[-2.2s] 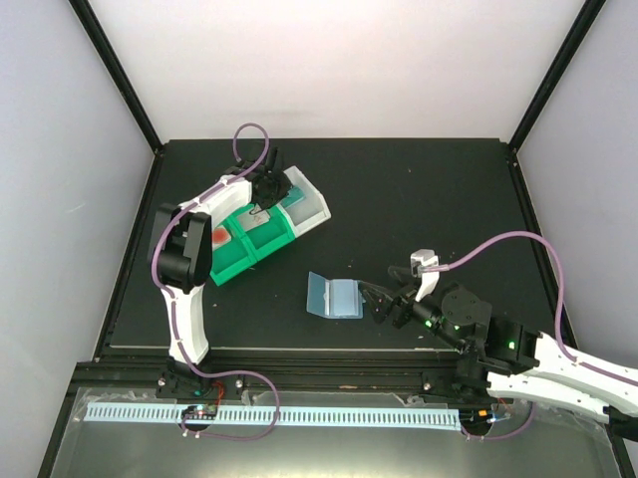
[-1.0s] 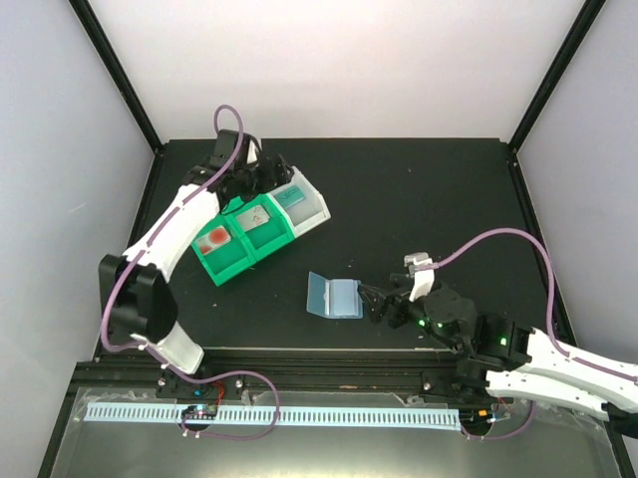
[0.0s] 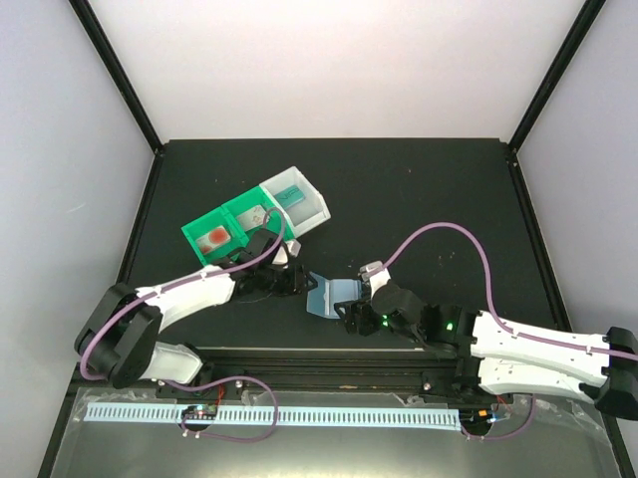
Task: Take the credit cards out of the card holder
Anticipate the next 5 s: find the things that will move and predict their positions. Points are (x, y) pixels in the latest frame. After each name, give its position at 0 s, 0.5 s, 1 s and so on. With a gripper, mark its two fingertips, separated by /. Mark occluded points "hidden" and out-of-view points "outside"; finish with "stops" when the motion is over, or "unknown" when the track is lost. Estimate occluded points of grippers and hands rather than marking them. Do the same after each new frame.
blue card holder: (334, 298) (331, 303) (329, 310) (330, 314) stops
robot's left gripper: (304, 287)/(317, 285) (309, 298)/(311, 298) (308, 312)/(309, 312) (309, 315)/(309, 315) stops
robot's right gripper: (335, 306)/(361, 296) (335, 308)/(354, 301) (334, 314)/(350, 309) (339, 317)/(354, 314) (338, 318)/(351, 315) (334, 316)/(348, 313) (334, 310)/(351, 307) (335, 314)/(353, 311) (336, 314)/(354, 311) (335, 315)/(352, 312) (327, 314)/(341, 311)

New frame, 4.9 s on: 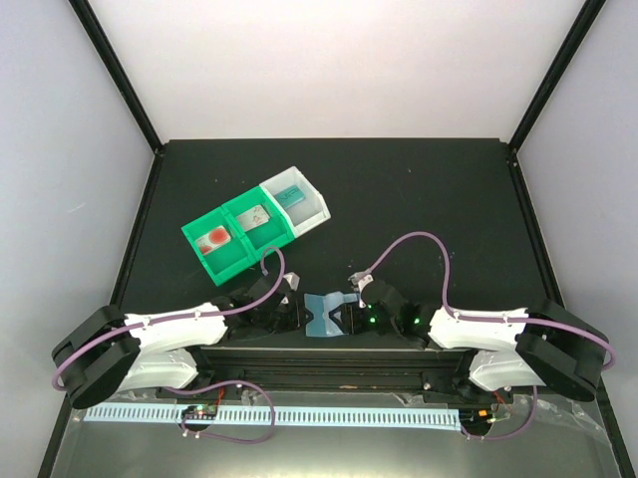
robot's right gripper: (330, 314)/(344, 311) (322, 315)/(334, 311) (316, 319)/(333, 313) (317, 318)/(334, 310) (322, 310)/(342, 304) (338, 313)/(360, 308) (334, 315)/(355, 311) (332, 316)/(351, 312) (325, 316)/(344, 311) (322, 317)/(338, 311) (328, 314)/(339, 310)

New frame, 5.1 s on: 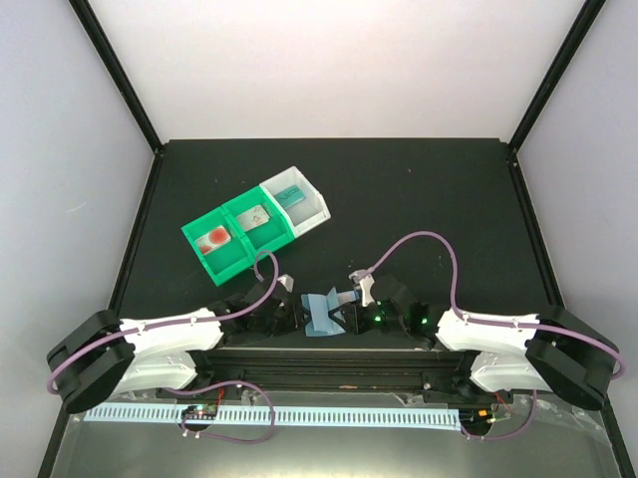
teal credit card: (334, 310) (335, 310) (338, 310) (338, 310) (338, 310) (339, 310) (334, 310) (321, 312) (316, 315) (318, 314) (321, 312)
robot's left gripper: (305, 319)/(312, 316) (295, 315)/(309, 310) (310, 316)/(317, 315) (305, 321)/(311, 320) (305, 321)/(310, 320) (305, 320)/(311, 319) (306, 320)/(311, 319) (303, 319)/(309, 318) (293, 309)/(301, 307) (304, 313)/(307, 312) (309, 317)/(310, 317)
robot's right gripper: (329, 314)/(339, 311) (339, 311)/(341, 311) (338, 315)/(351, 312) (340, 309)/(355, 305) (330, 312)/(337, 309) (339, 308)/(351, 304) (328, 312)/(339, 308) (316, 319)/(326, 315) (315, 316)/(324, 313) (326, 314)/(334, 312) (327, 314)/(332, 313)

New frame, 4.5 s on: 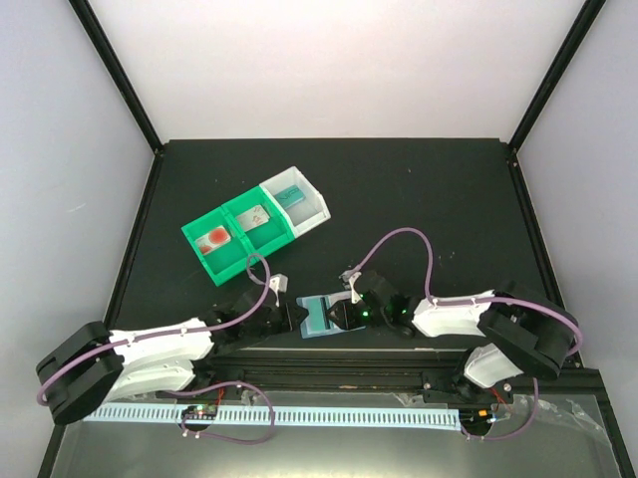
teal credit card: (318, 314) (321, 312) (323, 311) (328, 309) (331, 309) (339, 305) (345, 298) (347, 287) stops
robot's left gripper: (304, 313)/(307, 312) (309, 318)/(310, 317) (309, 317)/(311, 317) (310, 316)/(312, 316) (317, 314)/(321, 313) (319, 313)/(324, 312) (318, 305)/(326, 304) (317, 288)/(328, 294) (341, 300)/(351, 321) (342, 292)/(348, 303) (345, 298)/(346, 299)
robot's right gripper: (326, 314)/(334, 312) (327, 314)/(332, 312) (335, 310)/(335, 310) (338, 308)/(338, 308) (339, 310)/(339, 310) (347, 305)/(347, 305) (352, 298)/(352, 298) (356, 287)/(356, 287) stops

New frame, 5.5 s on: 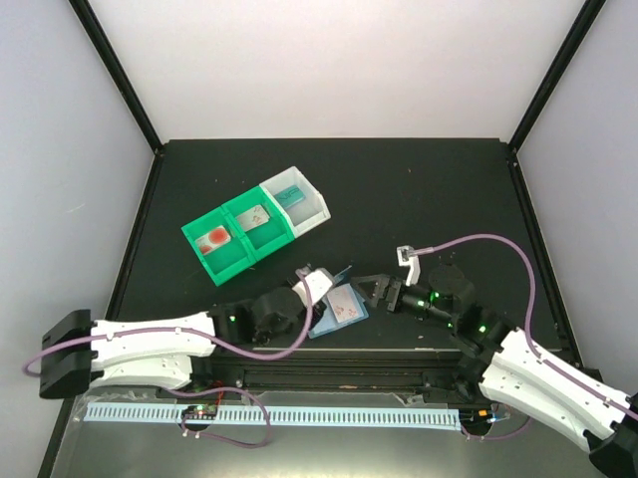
teal credit card: (337, 279) (295, 254) (280, 234) (277, 214) (287, 202) (285, 195) stops
robot's left gripper: (329, 283)/(329, 284) (285, 256)/(286, 257) (272, 234)/(273, 234) (269, 213)/(270, 212) (279, 201)/(280, 201) (276, 190)/(277, 190) (280, 182)/(281, 181) (278, 187)/(279, 186) stops
robot's right gripper: (351, 282)/(368, 284) (353, 287)/(370, 284) (349, 289)/(368, 286) (343, 289)/(362, 287) (338, 286)/(357, 285) (332, 282)/(352, 280) (330, 280)/(350, 276) (327, 279)/(349, 274) (329, 276)/(353, 271) stops

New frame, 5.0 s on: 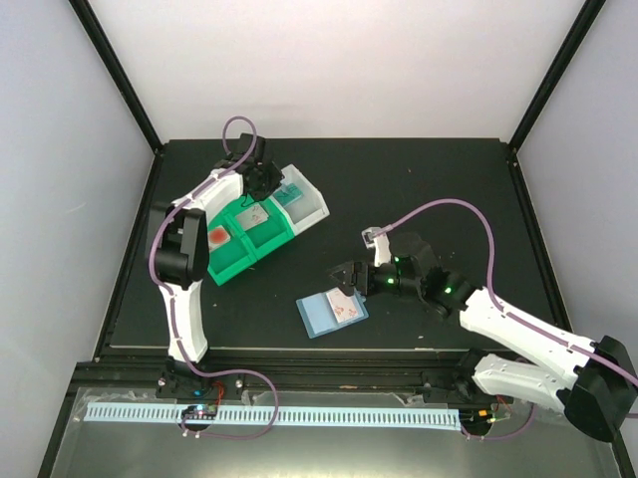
blue card holder: (332, 310) (332, 310) (332, 310) (332, 310) (332, 310) (331, 310) (322, 314) (316, 316) stops
robot's left gripper: (275, 185)/(277, 183) (274, 187)/(278, 183) (271, 185)/(280, 177) (260, 165)/(286, 146) (258, 211)/(285, 199) (264, 254)/(286, 248) (286, 284)/(305, 279) (302, 309)/(320, 300) (304, 305)/(322, 295) (289, 306)/(310, 297) (310, 302)/(323, 298)
robot's right gripper: (327, 274)/(352, 269) (327, 274)/(353, 271) (328, 274)/(354, 271) (334, 281)/(363, 275) (343, 288)/(361, 282) (347, 298)/(365, 292) (342, 305)/(353, 302) (337, 307)/(349, 304) (319, 318)/(329, 316) (329, 317)/(338, 315) (339, 317)/(342, 316)

